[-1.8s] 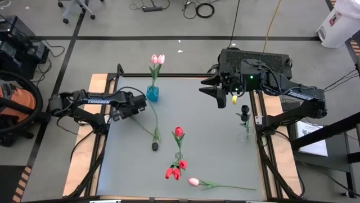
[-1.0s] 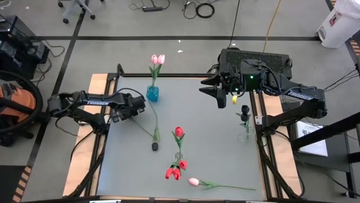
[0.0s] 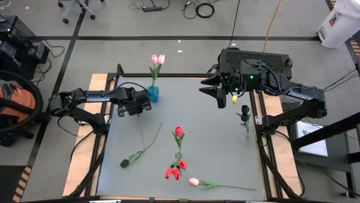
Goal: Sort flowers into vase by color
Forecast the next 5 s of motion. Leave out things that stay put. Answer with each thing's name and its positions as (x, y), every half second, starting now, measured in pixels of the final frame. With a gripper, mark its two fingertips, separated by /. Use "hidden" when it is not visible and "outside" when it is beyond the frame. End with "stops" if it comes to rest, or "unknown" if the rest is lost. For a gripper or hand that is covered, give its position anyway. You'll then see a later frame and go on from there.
black tulip: (138, 117) (137, 115) (136, 114) (141, 111) (154, 100) (164, 86) (174, 77) (183, 77) (192, 78) (195, 80) (198, 83)
robot's left gripper: (137, 113)/(139, 113) (130, 107)/(132, 107) (134, 103)/(135, 103) (142, 101)/(143, 102) (158, 92)/(159, 94) (170, 81)/(171, 82) (175, 74)/(176, 76) (187, 75)/(188, 77) (197, 76)/(197, 78) (200, 78)/(200, 80) (202, 82)/(202, 83)
robot's right gripper: (199, 89)/(201, 83) (199, 89)/(201, 83) (199, 89)/(201, 83) (199, 89)/(201, 83) (199, 89)/(200, 83) (199, 89)/(200, 82) (199, 88)/(200, 81) (198, 82)/(198, 75) (197, 84)/(197, 78) (197, 90)/(197, 83) (198, 91)/(197, 84)

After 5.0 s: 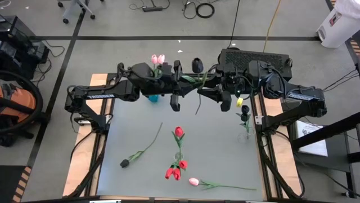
black tulip: (198, 83) (199, 84) (198, 84) (204, 83) (210, 83) (222, 80) (259, 70) (283, 69) (276, 84) (274, 91) (273, 97)
robot's left gripper: (202, 82)/(202, 83) (202, 83)/(202, 84) (202, 83)/(202, 84) (202, 83)/(202, 85) (200, 80)/(201, 86) (184, 74)/(184, 80) (169, 73)/(171, 79) (169, 73)/(171, 78) stops
robot's right gripper: (198, 91)/(197, 84) (197, 91)/(196, 85) (193, 90)/(193, 89) (194, 91)/(194, 91) (195, 90)/(195, 90) (213, 86)/(213, 86) (250, 75)/(250, 75) (274, 72)/(274, 72) (263, 89)/(263, 89) (270, 91)/(270, 91) (267, 96)/(267, 96)

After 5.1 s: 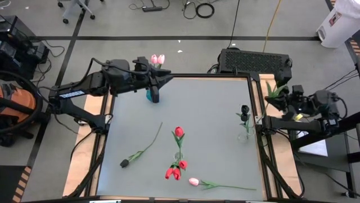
black tulip: (272, 99) (264, 103) (262, 105) (261, 108) (257, 112) (253, 115) (250, 117) stops
robot's right gripper: (264, 98)/(264, 98) (258, 102)/(258, 102) (258, 105)/(258, 104) (257, 108)/(257, 108) (257, 112)/(257, 106) (260, 112)/(260, 104) (277, 99)/(274, 90) (256, 102)/(253, 90) (236, 114)/(230, 103) (231, 143)/(222, 131) (243, 168)/(235, 155)

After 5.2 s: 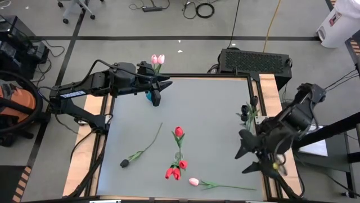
robot's right gripper: (243, 173)/(236, 159) (236, 174)/(232, 160) (227, 182)/(224, 168) (218, 189)/(216, 176) (214, 191)/(213, 178) (210, 193)/(209, 181) (209, 194)/(208, 181) (209, 192)/(208, 183) (209, 187)/(209, 186) (211, 185)/(211, 184) (211, 183)/(211, 183)

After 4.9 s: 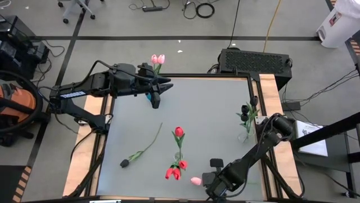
pink tulip: (219, 183) (221, 179) (226, 173) (215, 144) (207, 113) (204, 94) (202, 90) (198, 94) (196, 91) (192, 93) (192, 94)
robot's left gripper: (170, 80)/(172, 85) (170, 80)/(172, 85) (172, 76)/(174, 81) (174, 69)/(175, 74) (174, 70)/(176, 75) (182, 76)/(183, 82) (195, 81)/(196, 87) stops
robot's right gripper: (212, 183)/(212, 183) (213, 181)/(213, 180) (221, 173)/(221, 173) (213, 144)/(213, 143) (202, 117)/(202, 117) (203, 90)/(203, 90) (202, 88)/(203, 88) (197, 93)/(197, 93) (196, 88)/(196, 88) (191, 91)/(191, 91) (191, 92)/(191, 92)

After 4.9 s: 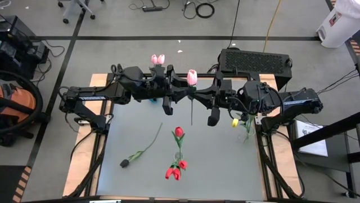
pink tulip: (192, 94) (192, 93) (192, 93) (188, 89) (169, 78) (138, 65) (108, 63) (93, 68) (102, 77) (109, 74) (119, 73)
robot's left gripper: (196, 83)/(196, 89) (196, 86)/(196, 86) (196, 84)/(196, 85) (195, 83)/(195, 84) (176, 67)/(176, 68) (143, 55)/(143, 55) (111, 54)/(111, 54) (93, 58)/(94, 58) (102, 68)/(102, 68) (111, 67)/(111, 67) (119, 65)/(119, 65)
robot's right gripper: (191, 92)/(191, 92) (191, 92)/(191, 92) (191, 94)/(191, 92) (193, 98)/(195, 89) (206, 95)/(207, 85) (207, 98)/(209, 88) (226, 93)/(226, 83) (250, 87)/(249, 77) (259, 87)/(258, 77) stops

